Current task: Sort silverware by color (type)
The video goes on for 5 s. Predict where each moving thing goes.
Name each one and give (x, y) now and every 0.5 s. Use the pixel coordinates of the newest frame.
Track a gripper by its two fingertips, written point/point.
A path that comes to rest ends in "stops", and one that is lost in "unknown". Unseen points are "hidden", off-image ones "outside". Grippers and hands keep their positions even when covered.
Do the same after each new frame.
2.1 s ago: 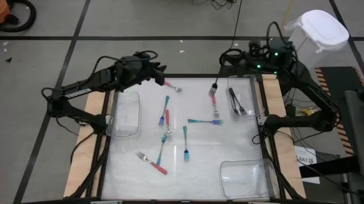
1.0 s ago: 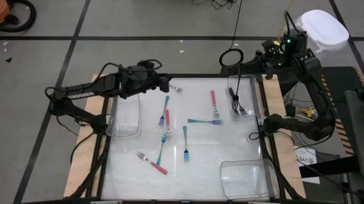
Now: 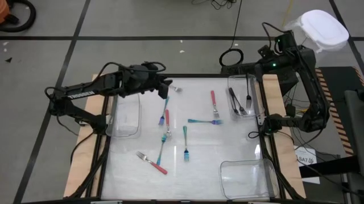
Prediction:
black fork: (248, 91) (244, 94) (237, 95) (238, 97) stops
robot's left gripper: (168, 77)/(173, 81) (168, 82)/(173, 86) (167, 80)/(172, 84) (166, 78)/(171, 82) (167, 79)/(173, 83) (168, 79)/(173, 83) (168, 79)/(173, 83) (168, 79)/(173, 83) (168, 80)/(173, 84) (169, 82)/(174, 86) (170, 87)/(175, 91)
robot's right gripper: (245, 70)/(245, 70) (241, 75)/(241, 75) (237, 76)/(237, 76) (237, 80)/(237, 80) (237, 83)/(237, 82) (237, 83)/(238, 82) (237, 83)/(239, 82) (232, 85)/(233, 85) (229, 90)/(230, 89) (224, 90)/(225, 89) (214, 102)/(215, 100)

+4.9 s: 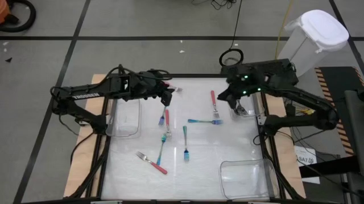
iridescent blue fork: (205, 121) (205, 121) (205, 121) (205, 121) (205, 120) (205, 120) (204, 119) (203, 111) (201, 105) (197, 97) (195, 86)
robot's left gripper: (170, 86)/(175, 90) (170, 89)/(175, 93) (169, 89)/(174, 94) (169, 90)/(174, 94) (168, 91)/(173, 95) (168, 91)/(173, 95) (167, 91)/(172, 96) (166, 90)/(171, 94) (169, 89)/(174, 92) (170, 84)/(176, 84) (171, 68)/(176, 67)
robot's right gripper: (217, 99)/(217, 97) (209, 112)/(210, 109) (205, 120)/(205, 116) (205, 123)/(205, 119) (205, 124)/(205, 119) (205, 121)/(205, 121) (203, 119)/(203, 119) (202, 112)/(202, 112) (200, 106)/(200, 106) (194, 98)/(194, 98) (193, 86)/(194, 86)

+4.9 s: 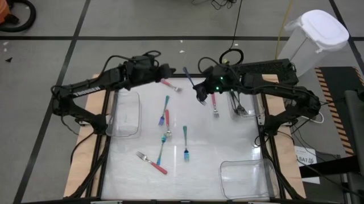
robot's left gripper: (171, 71)/(176, 69) (170, 66)/(175, 66) (184, 70)/(188, 68) (185, 67)/(189, 67) (190, 67)/(194, 66) (189, 67)/(193, 66) (190, 68)/(191, 68) (190, 68)/(191, 68) (191, 68)/(191, 68) (194, 70)/(194, 70) (196, 74)/(196, 74)

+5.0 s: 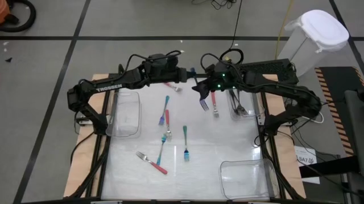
iridescent blue fork: (199, 90) (197, 93) (186, 97) (163, 98) (140, 99) (135, 102) (129, 104) (125, 106) (127, 109) (130, 112) (131, 114)
robot's left gripper: (196, 74)/(196, 74) (195, 76)/(195, 76) (187, 81)/(187, 81) (165, 88)/(165, 88) (144, 84)/(144, 85) (134, 79)/(134, 79) (129, 82)/(129, 82) (122, 89)/(122, 89) (129, 92)/(129, 92) (133, 101)/(133, 101) (132, 100)/(132, 100)
robot's right gripper: (192, 88)/(196, 84) (197, 86)/(201, 84) (209, 88)/(211, 84) (217, 91)/(219, 87) (214, 86)/(217, 82) (207, 86)/(211, 84) (204, 82)/(207, 80) stops

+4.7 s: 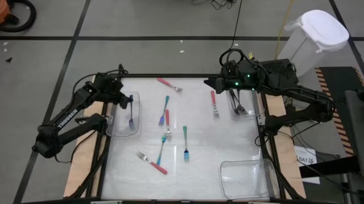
iridescent blue fork: (131, 113) (131, 115) (131, 117) (133, 116) (134, 116) (135, 117) stops
robot's left gripper: (133, 100)/(133, 100) (132, 101)/(132, 101) (132, 102)/(133, 102) (134, 102)/(134, 102) (135, 103)/(135, 104) (134, 103)/(136, 104) (135, 104)/(137, 104) (137, 107)/(139, 107) (134, 102)/(136, 103) (133, 99)/(134, 100) (138, 111)/(140, 113)
robot's right gripper: (204, 81)/(208, 79) (204, 81)/(208, 79) (204, 81)/(208, 79) (204, 81)/(208, 79) (204, 81)/(208, 79) (204, 81)/(208, 79) (204, 82)/(208, 80) (201, 88)/(205, 88) (191, 113)/(196, 111) (190, 137)/(195, 135) (184, 154)/(189, 153)

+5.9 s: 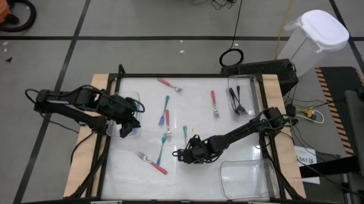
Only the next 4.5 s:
iridescent blue fork: (186, 144) (186, 144) (186, 144) (186, 144) (185, 143) (178, 143) stops
robot's right gripper: (183, 161)/(189, 161) (183, 160)/(190, 161) (184, 159)/(190, 160) (179, 162)/(185, 163) (179, 160)/(184, 161) (180, 160)/(183, 161) (178, 158)/(183, 159) (179, 157)/(183, 158) stops

